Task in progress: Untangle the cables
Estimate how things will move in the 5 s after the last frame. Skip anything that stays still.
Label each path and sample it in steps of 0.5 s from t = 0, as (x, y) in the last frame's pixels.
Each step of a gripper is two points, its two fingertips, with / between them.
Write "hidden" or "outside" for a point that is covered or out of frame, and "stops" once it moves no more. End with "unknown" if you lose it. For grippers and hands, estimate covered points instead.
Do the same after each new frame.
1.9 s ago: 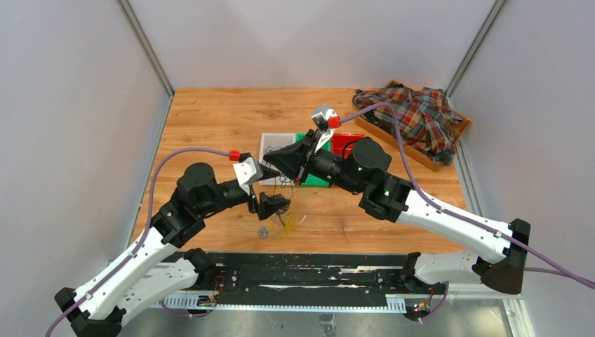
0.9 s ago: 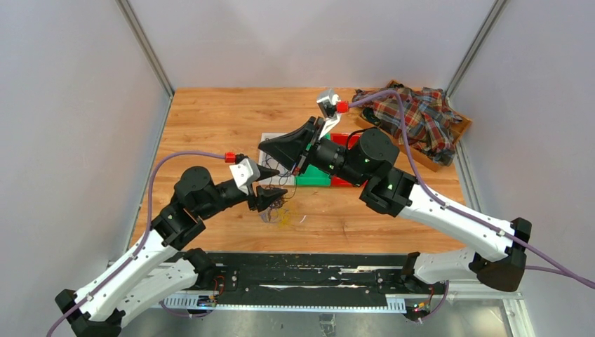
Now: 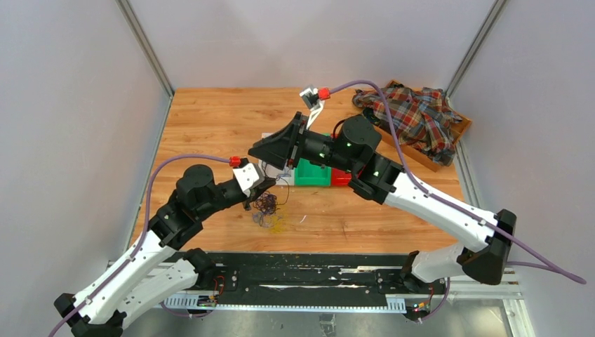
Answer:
tangled dark cable bundle: (266, 202) (261, 192) (266, 191) (265, 191) (269, 181) (271, 170) (266, 163) (270, 173) (267, 179) (268, 180) (272, 173)
single brown cable: (273, 188) (267, 172) (267, 171) (265, 168) (264, 154) (263, 138) (259, 132) (262, 142) (262, 147) (262, 147) (260, 142)
blue cable: (260, 217) (252, 210) (263, 209) (258, 217) (253, 204) (274, 212) (276, 196) (286, 215) (273, 211) (274, 210) (271, 215)
yellow cable: (275, 221) (269, 212) (276, 211) (270, 216) (265, 209) (271, 199) (269, 194) (276, 205) (272, 202) (272, 200) (265, 204)
robot's left gripper: (276, 181)/(276, 181) (274, 167)/(274, 167) (277, 164)/(278, 165) (282, 169)/(282, 169) (285, 157)/(285, 158) (278, 129)/(278, 129) (273, 128)/(273, 128) (274, 141)/(274, 142) (278, 151)/(278, 151) (279, 151)/(279, 151) (274, 133)/(274, 133)
robot's right gripper: (249, 151)/(253, 146) (290, 175)/(300, 160) (290, 188)/(303, 172) (261, 188)/(275, 171) (262, 180)/(273, 171) (284, 208)/(299, 195) (292, 200)/(312, 185) (272, 175)/(291, 164) (260, 166)/(271, 160) (261, 171)/(268, 167) (277, 201)/(287, 194)

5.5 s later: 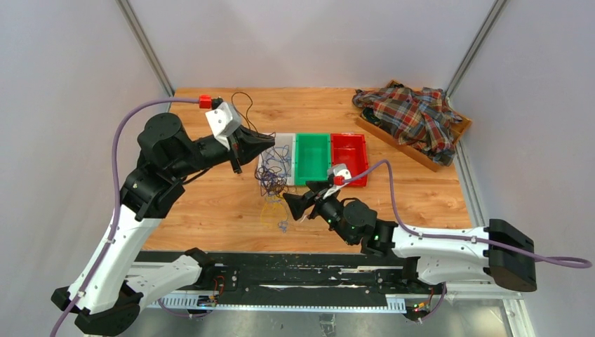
tangled dark cable bundle: (271, 176) (260, 185) (270, 189) (268, 189) (226, 202) (245, 207) (249, 208) (250, 206) (251, 203) (269, 199) (296, 209)
single brown cable: (258, 142) (258, 153) (271, 165) (280, 167) (266, 171) (253, 185) (257, 182) (256, 177) (254, 170) (255, 164) (235, 141)
blue cable: (281, 218) (261, 220) (281, 218) (293, 215) (249, 212) (264, 212) (269, 213) (270, 226) (264, 239) (274, 238) (285, 245)
yellow cable: (271, 209) (261, 209) (280, 208) (294, 200) (242, 210) (246, 216) (252, 219) (261, 227) (258, 227) (270, 228) (279, 229)
robot's left gripper: (275, 140)/(275, 140) (276, 151)/(276, 151) (266, 162)/(266, 163) (251, 166)/(251, 166) (240, 173)/(240, 173) (251, 182)/(251, 182) (257, 184)/(257, 184) (259, 182)/(259, 182) (260, 174)/(260, 174) (259, 169)/(259, 169) (246, 137)/(247, 138)
robot's right gripper: (284, 193)/(305, 181) (264, 178)/(283, 167) (304, 156)/(305, 155) (333, 155)/(333, 154) (338, 153)/(339, 153) (323, 172)/(335, 165) (282, 204)/(290, 193) (257, 203)/(266, 192) (245, 204)/(255, 193) (271, 192)/(271, 191) (304, 216)/(305, 216)

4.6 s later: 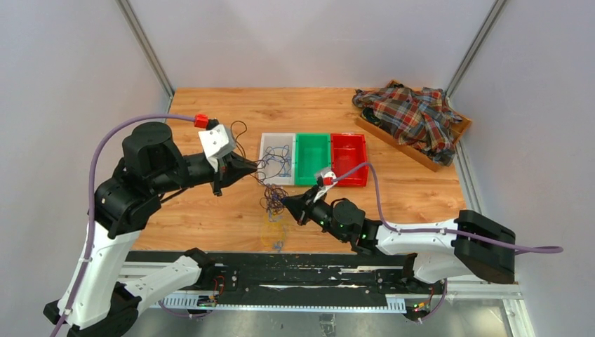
tangled dark cable bundle: (274, 198) (305, 214) (310, 219) (320, 221) stops
single brown cable: (255, 162) (226, 133) (234, 110) (295, 116) (344, 117) (349, 144) (350, 152) (350, 160) (348, 163) stops
blue cable: (277, 238) (288, 248) stops
yellow cable: (273, 228) (281, 229) (284, 229) stops
robot's left gripper: (257, 166)/(257, 166) (238, 117)/(238, 117) (242, 95)/(243, 95) (295, 118)/(295, 118) (345, 118)/(345, 118) (356, 127)/(356, 127) (351, 142)/(351, 142) (345, 142)/(353, 156) (328, 137)/(337, 157) (289, 174)/(294, 198) (279, 203)/(282, 225)
robot's right gripper: (281, 198)/(282, 198) (310, 218)/(310, 218) (307, 220)/(324, 212) (340, 187)/(361, 186) (377, 172)/(393, 177) (386, 174)/(398, 179) (387, 176)/(398, 181) (387, 178)/(399, 183) (378, 171)/(397, 178) (352, 139)/(361, 141) (348, 151)/(349, 151)

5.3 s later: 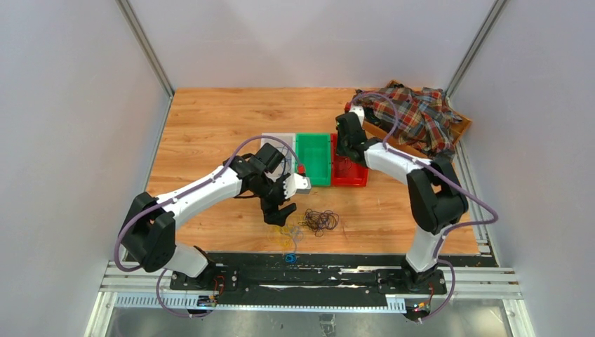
tangled dark cable bundle: (321, 222) (321, 222) (310, 216) (304, 214) (302, 213) hidden hidden (308, 215) (304, 212) (297, 207) (289, 207)
blue cable: (292, 249) (292, 249) (283, 223) (280, 217) (280, 217) hidden hidden (316, 189) (320, 172) (331, 140) (365, 121)
yellow cable: (285, 230) (283, 230) (279, 207) (277, 204) (278, 203) (269, 199) (274, 202) (280, 206) (285, 201) (291, 190) (301, 181)
robot's left gripper: (282, 205)/(284, 225) (284, 215)/(285, 224) (274, 191)/(274, 191) (272, 190)/(272, 193) (263, 190)/(265, 203) (253, 200)/(258, 209) (259, 207)/(261, 210) (255, 205)/(255, 205) (251, 205)/(251, 205) (243, 211)/(243, 211) (230, 211)/(230, 211)
robot's right gripper: (341, 147)/(343, 147) (340, 147)/(356, 147) (325, 199)/(341, 195) (314, 208)/(329, 202) (293, 220)/(303, 212) (273, 221)/(282, 214) (281, 221)/(282, 220) (297, 206)/(298, 205) (324, 185)/(325, 184) (326, 151)/(327, 150) (364, 131)/(365, 130)

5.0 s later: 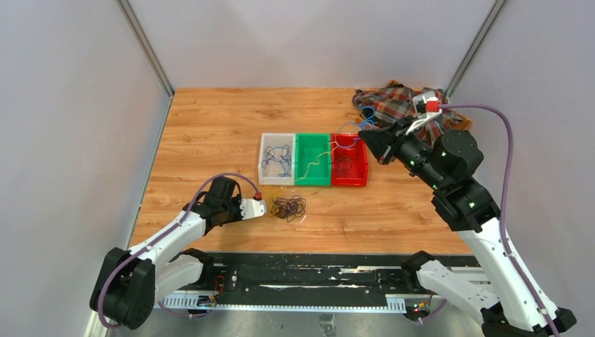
blue cable: (360, 123) (419, 104) (460, 106) (401, 114) (351, 118) (300, 114) (265, 109) (268, 108) (328, 73) (299, 109) (280, 132)
yellow cable: (297, 182) (330, 172) (368, 169) (349, 176) (322, 183) (299, 182) (282, 189) (281, 189) (276, 193) stops
robot's left gripper: (231, 211)/(231, 211) (227, 208)/(227, 208) (225, 206)/(225, 206) (222, 188)/(227, 211) (240, 162)/(249, 190) (262, 149)/(274, 176) (276, 144)/(282, 165) (282, 162)/(282, 163) (269, 177)/(269, 177) (263, 189)/(263, 189) (260, 189)/(260, 189)
robot's right gripper: (360, 132)/(361, 132) (423, 107)/(424, 107) (482, 103)/(483, 104) (415, 104)/(416, 105) (349, 123)/(350, 123) (298, 123)/(298, 123) (263, 118)/(263, 117) (265, 117)/(265, 117) (326, 83)/(326, 83) (298, 110)/(299, 110) (276, 135)/(281, 133)

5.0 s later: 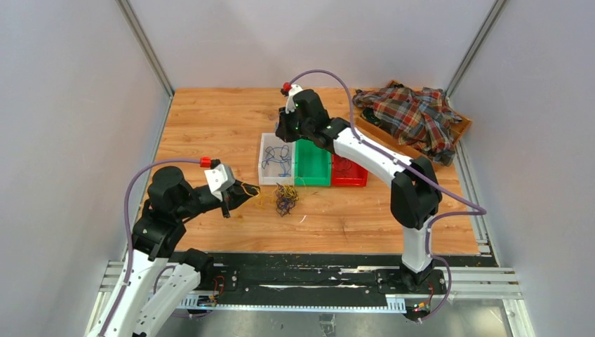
tangled dark cable bundle: (286, 199) (279, 205) (273, 212) (270, 221) (267, 215) (263, 206) (259, 203) (265, 195) stops
blue cable: (280, 130) (278, 151) stops
yellow cable: (272, 194) (263, 194) (258, 189) (251, 185) (247, 178) (245, 170) (239, 163) (227, 148) (207, 140) (212, 135) (216, 126)
robot's left gripper: (261, 189)/(261, 190) (261, 186)/(261, 186) (262, 168)/(262, 168) (258, 150)/(258, 150) (250, 128)/(250, 129) (252, 120)/(252, 121) (249, 111)/(249, 112) (234, 90)/(234, 90) (202, 58)/(203, 58) (220, 63)/(221, 63) (228, 74)/(228, 74)
robot's right gripper: (277, 134)/(279, 133) (280, 140)/(294, 133) (285, 184)/(296, 164) (252, 192)/(261, 171) (259, 185)/(273, 167) (267, 179)/(280, 154) (245, 177)/(252, 164) (255, 188)/(260, 180) (270, 195)/(281, 181) (252, 188)/(264, 164) (232, 155)/(245, 130)

